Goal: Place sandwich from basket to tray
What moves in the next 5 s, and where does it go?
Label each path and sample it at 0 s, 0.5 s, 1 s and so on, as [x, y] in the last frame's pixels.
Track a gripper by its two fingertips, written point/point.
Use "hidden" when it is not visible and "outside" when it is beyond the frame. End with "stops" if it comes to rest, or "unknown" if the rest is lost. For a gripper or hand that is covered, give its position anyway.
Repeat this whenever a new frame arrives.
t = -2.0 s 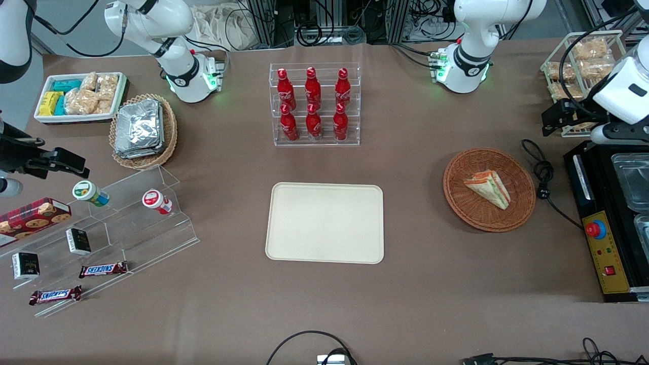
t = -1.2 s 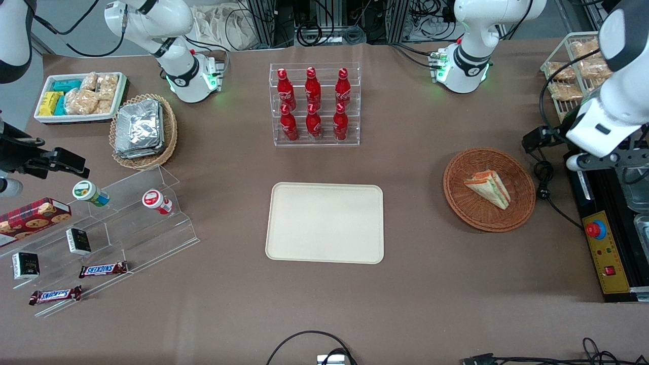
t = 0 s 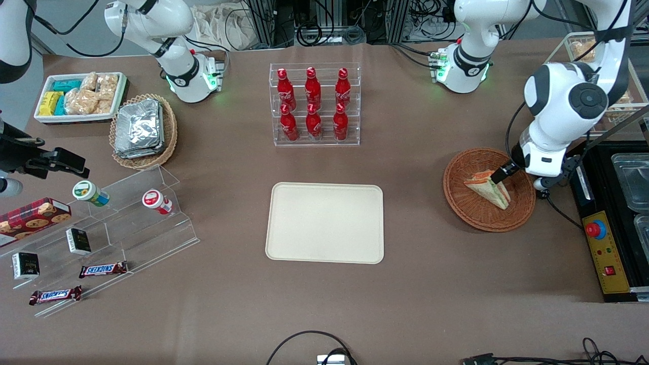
wrapped triangular sandwich: [490, 188] [490, 188] [490, 188] [490, 186] [491, 184] [485, 182] [474, 185] [447, 186] [417, 195] [393, 205] [378, 215]
gripper: [495, 181]/[517, 165] [487, 185]/[506, 169] [482, 191]/[499, 175] [480, 192]/[492, 181] [484, 187]/[488, 183] [480, 175]/[485, 173] [469, 173]/[475, 174] [444, 174]/[450, 176] [412, 182]/[418, 184] [389, 192]/[395, 194] [376, 201]/[382, 202]

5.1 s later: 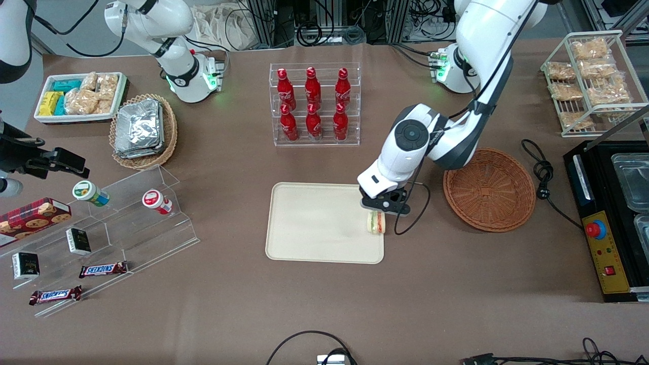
wrapped triangular sandwich: [376, 216] [368, 220] [363, 222] stops
gripper: [374, 202]/[380, 203] [361, 209]/[366, 210] [360, 211]/[366, 213] [354, 209]/[370, 213] [349, 212]/[376, 216] [361, 221]/[392, 221] [412, 223]/[447, 216] [432, 225]/[466, 215] [445, 218]/[481, 207] [482, 209]/[520, 200] [517, 182]/[559, 182]

